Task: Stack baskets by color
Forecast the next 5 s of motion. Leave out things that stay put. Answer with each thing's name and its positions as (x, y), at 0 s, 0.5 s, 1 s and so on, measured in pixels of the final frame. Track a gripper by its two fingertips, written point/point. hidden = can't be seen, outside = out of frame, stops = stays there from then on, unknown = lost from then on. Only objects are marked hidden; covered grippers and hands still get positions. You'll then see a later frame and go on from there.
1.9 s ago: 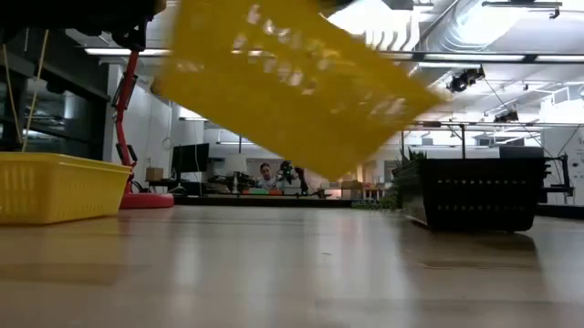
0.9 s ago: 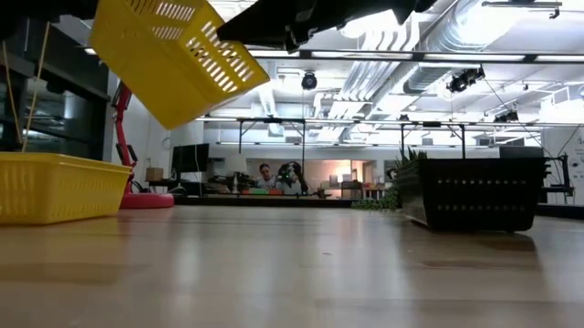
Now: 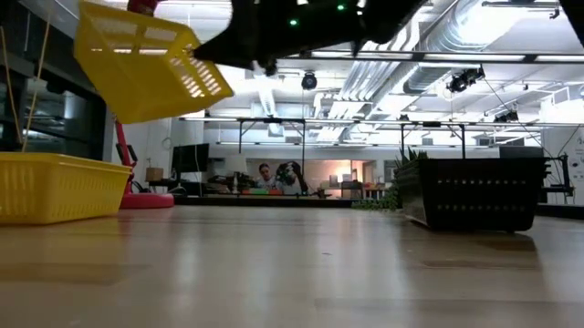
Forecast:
yellow plastic basket: (149, 63) (111, 45) (119, 105) (102, 111) (103, 112) (103, 114) (104, 119) (104, 140) (105, 161) (105, 173) (105, 173)
yellow plastic basket: (53, 188) (53, 188) (53, 188) (57, 179) (73, 181) (88, 184) (101, 186) stops
robot's right gripper: (200, 53)/(200, 53) (163, 38)/(163, 38) (165, 83)/(165, 83) (152, 90)/(152, 90) (146, 86)/(146, 86) (144, 89)/(144, 89) (146, 92)/(145, 97) (183, 50)/(178, 73) (247, 99)/(238, 115) (381, 143)/(380, 143) (404, 27)/(404, 27)

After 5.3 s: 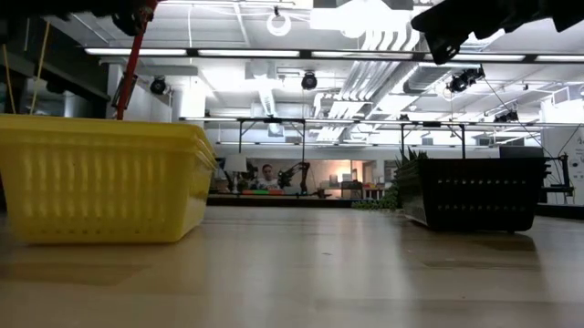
robot's left gripper: outside (181, 45)/(181, 45) (154, 71)/(154, 71) (153, 62)/(153, 62) (153, 62)/(153, 62) (153, 71)/(153, 71) stops
robot's right gripper: (414, 21)/(414, 21) (406, 37)/(406, 37) (432, 51)/(432, 51) (469, 11)/(469, 11) (467, 52)/(467, 52) (466, 74)/(466, 74) stops

